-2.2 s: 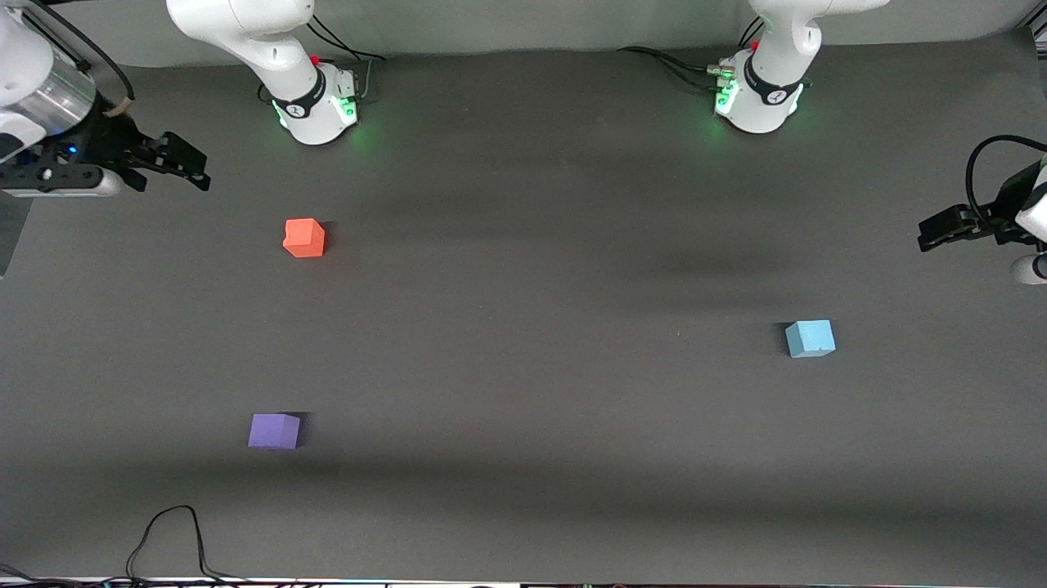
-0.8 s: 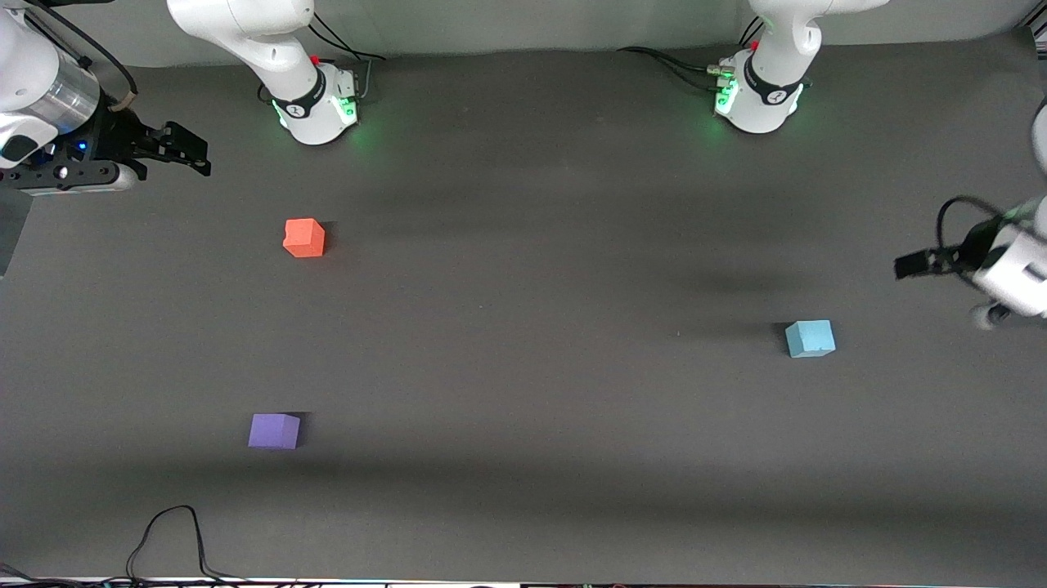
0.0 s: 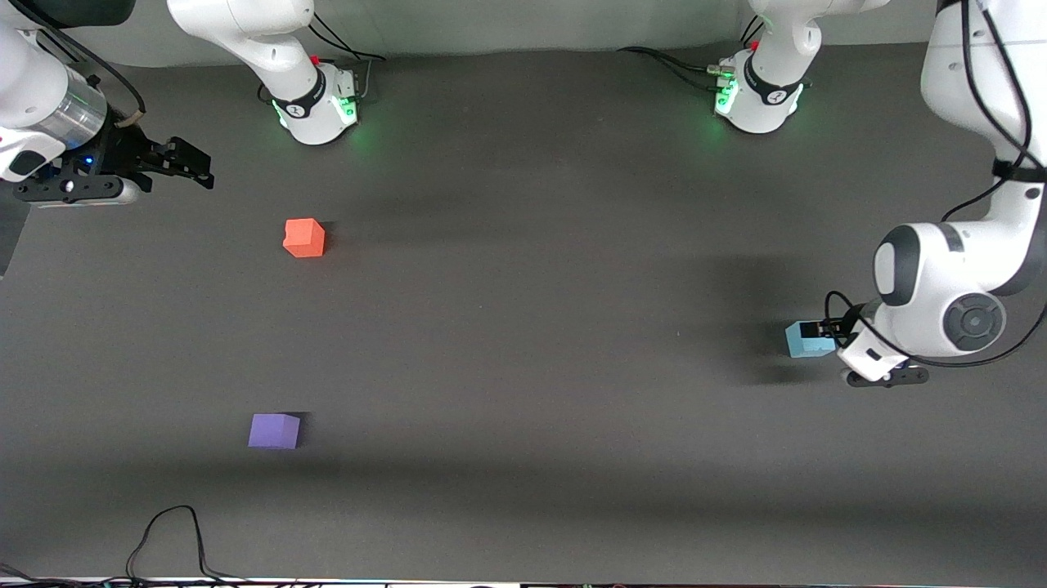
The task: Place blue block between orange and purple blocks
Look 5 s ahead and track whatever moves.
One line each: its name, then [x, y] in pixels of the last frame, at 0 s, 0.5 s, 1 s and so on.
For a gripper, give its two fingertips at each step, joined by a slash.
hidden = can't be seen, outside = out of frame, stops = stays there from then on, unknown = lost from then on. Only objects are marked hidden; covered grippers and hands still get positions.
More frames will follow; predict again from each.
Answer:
light blue block: [810, 338] [810, 338] [810, 338] [815, 337] [847, 308] [867, 254] hidden hidden hidden hidden [523, 309]
robot's left gripper: [808, 329]/[855, 326] [792, 328]/[837, 325] [796, 328]/[828, 325] [801, 329]/[825, 327] [833, 303]/[860, 301] [879, 222]/[913, 219] [708, 217]/[740, 208] [532, 260]/[558, 249] [507, 297]/[530, 288] [516, 317]/[558, 298] [697, 318]/[752, 300]
robot's right gripper: [154, 187]/[211, 184] [168, 190]/[224, 186] [163, 180]/[220, 175] [163, 179]/[220, 174] [135, 179]/[190, 175] [129, 180]/[184, 175] [129, 179]/[184, 174] [114, 180]/[171, 174] [117, 176]/[174, 171] [131, 175]/[188, 169] [229, 193]/[287, 173]

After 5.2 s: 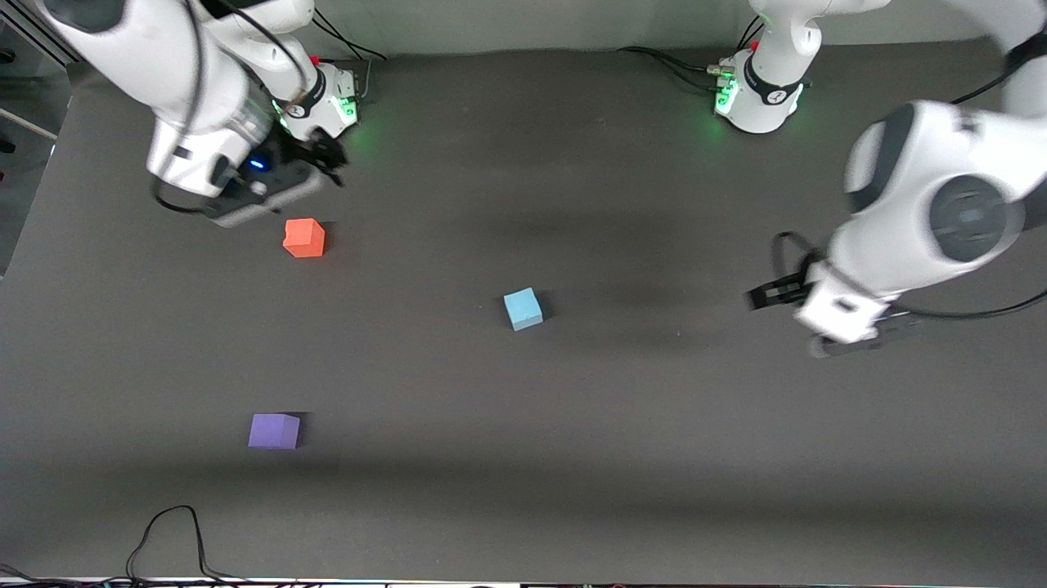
light blue block: [523, 309] hidden hidden hidden [527, 310] [495, 319] [387, 329] [297, 321] stops
robot's left gripper: [763, 300]/[819, 285] [898, 260]/[960, 250] [890, 234]/[957, 223] [869, 231]/[935, 219] [882, 230]/[948, 221] stops
robot's right gripper: [286, 212]/[343, 187] [402, 326]/[453, 304] [482, 335]/[528, 323] [504, 322]/[545, 309] [511, 313]/[542, 304] [487, 322]/[515, 319] [370, 335]/[401, 335] [280, 322]/[308, 321] [275, 322]/[301, 321] [278, 327]/[303, 326] [264, 326]/[305, 325]

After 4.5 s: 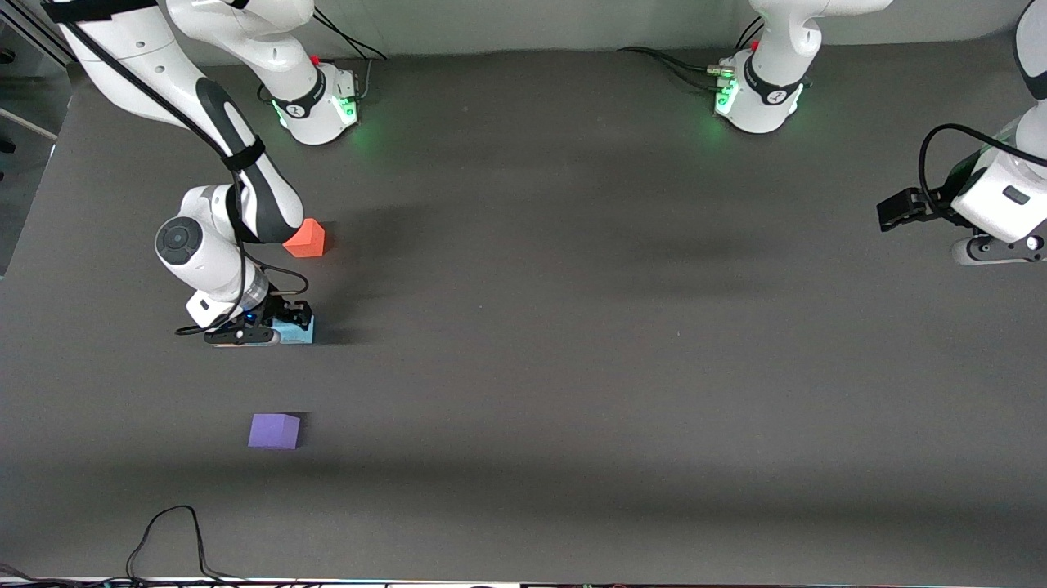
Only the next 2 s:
robot's right gripper: [278, 327]/[303, 326] [263, 326]/[305, 325] [203, 290]/[254, 287] [149, 222]/[207, 215] [141, 208]/[200, 201]

